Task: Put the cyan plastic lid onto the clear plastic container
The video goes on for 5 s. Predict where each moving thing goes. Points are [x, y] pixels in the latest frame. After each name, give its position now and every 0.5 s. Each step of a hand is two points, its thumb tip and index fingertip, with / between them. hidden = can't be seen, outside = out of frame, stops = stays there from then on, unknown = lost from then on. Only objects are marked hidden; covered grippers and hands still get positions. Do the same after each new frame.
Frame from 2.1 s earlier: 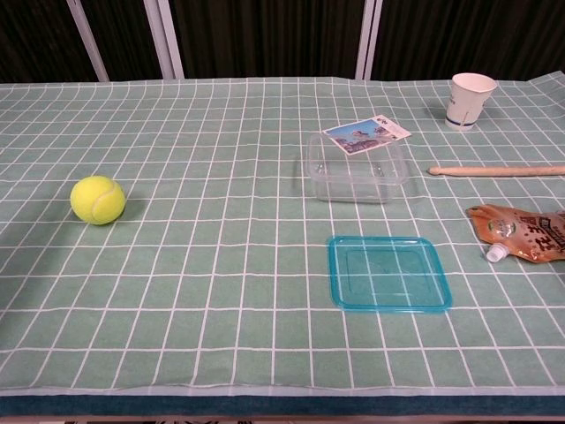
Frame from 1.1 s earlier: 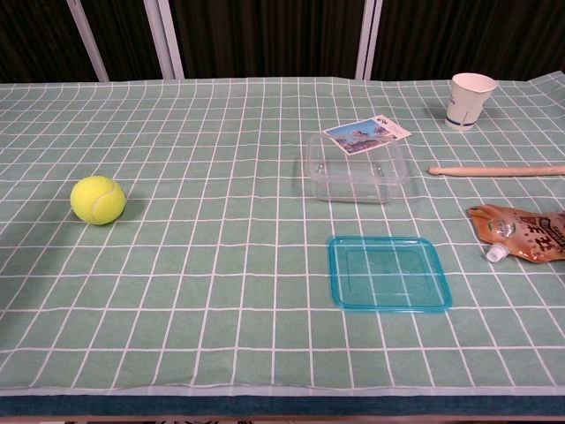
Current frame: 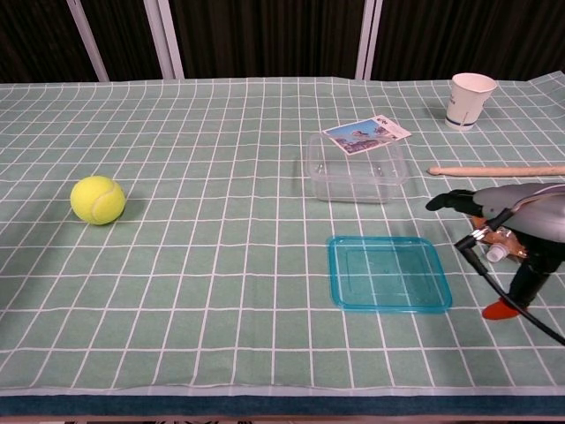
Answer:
robot hand with orange thumb tip: [485, 314]/[427, 208] [435, 315]/[391, 212] [413, 315]/[374, 215] [406, 315]/[370, 216] [406, 317]/[371, 220] [401, 317]/[368, 220] [397, 317]/[365, 220] [393, 317]/[362, 221] [391, 319]/[360, 222] stops

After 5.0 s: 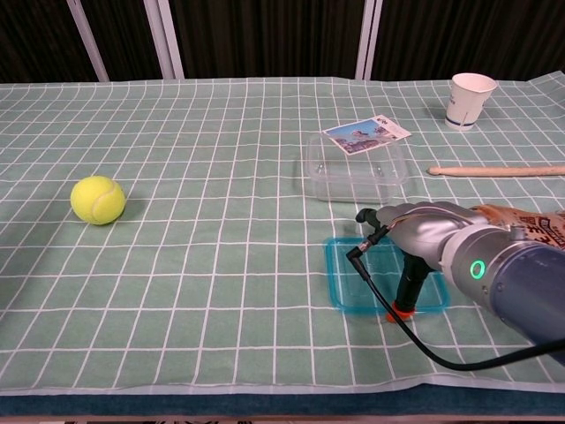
cyan plastic lid: [386, 275] [385, 273] [384, 272] [385, 262] [395, 226] [414, 175] [407, 143] [388, 133] [373, 140] [364, 148] [363, 152]
robot hand with orange thumb tip: [388, 319]/[358, 221] [386, 317]/[358, 219] [385, 314]/[359, 217] [387, 304]/[358, 205] [397, 269]/[368, 167] [415, 215]/[389, 118] [408, 176]/[383, 93] [388, 161]/[365, 89] [373, 167]/[354, 98] [364, 174]/[346, 106] [363, 178]/[344, 111]

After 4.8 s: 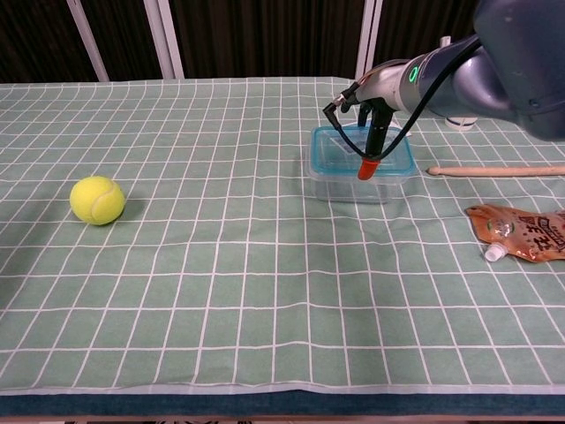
robot hand with orange thumb tip: [363, 178]/[343, 110] [364, 179]/[344, 112] [362, 181]/[343, 114] [360, 181]/[342, 114] [357, 182]/[340, 115] [355, 183]/[338, 116] [356, 185]/[339, 117] [357, 178]/[341, 120] [369, 170]/[352, 114] [370, 125]/[374, 107] [378, 118]/[377, 109]

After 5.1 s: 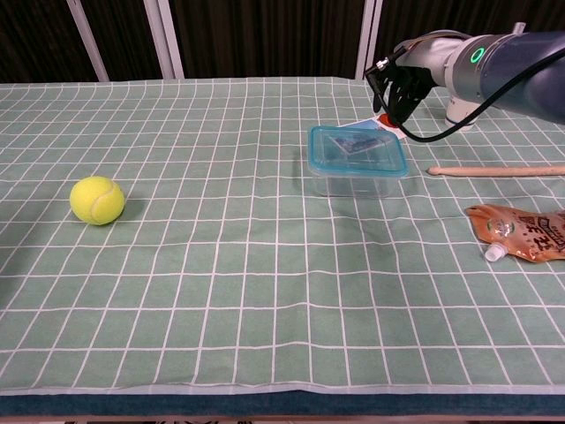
robot hand with orange thumb tip: [380, 118]/[376, 110] [393, 127]/[395, 122] [396, 144]/[398, 138] [390, 158]/[392, 152] [390, 163]/[392, 156] [388, 168]/[390, 162] [382, 170]/[385, 164] [379, 155]/[382, 149] [379, 127]/[382, 122] [377, 131]/[379, 126] [378, 135]/[380, 130]

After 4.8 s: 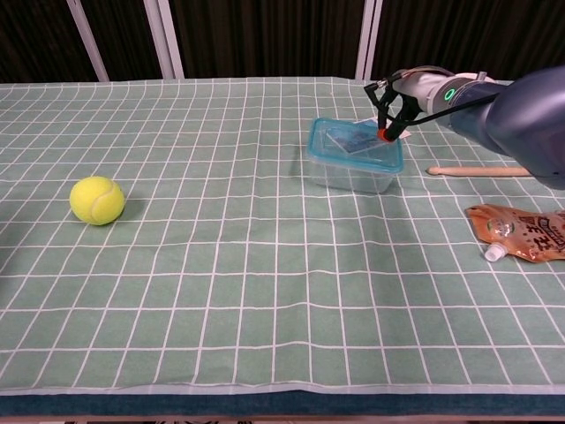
cyan plastic lid: [355, 146] [354, 142] [350, 146] [349, 152] [332, 157] [332, 157] [332, 157] [328, 161] [332, 157] [333, 156] [328, 154]
clear plastic container: [354, 158] [352, 156] [348, 160] [347, 163] [331, 170] [331, 170] [331, 170] [328, 172] [331, 169] [332, 169] [328, 166]
robot hand with orange thumb tip: [379, 133]/[381, 128] [376, 138]/[379, 132] [373, 141]/[375, 135] [370, 146]/[372, 140] [343, 139]/[344, 133] [315, 155]/[317, 149] [304, 163]/[306, 157] [299, 173]/[302, 167] [305, 161]/[307, 156] [318, 143]/[321, 137] [308, 135]/[311, 130]

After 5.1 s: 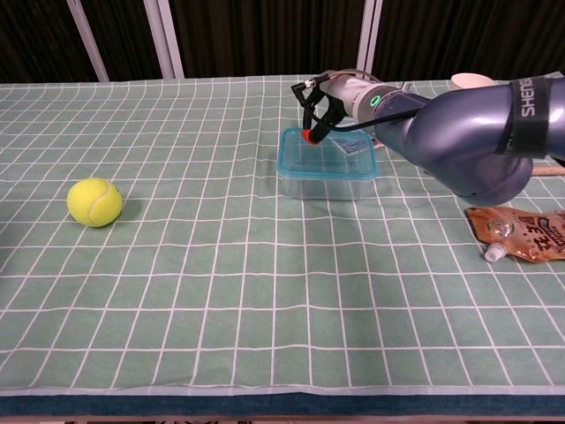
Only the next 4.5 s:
robot hand with orange thumb tip: [304, 133]/[306, 129] [298, 134]/[301, 130] [296, 135]/[299, 131] [297, 140]/[299, 135] [298, 143]/[300, 138] [298, 145]/[300, 140] [296, 138]/[299, 133] [370, 99]/[365, 42] outside outside

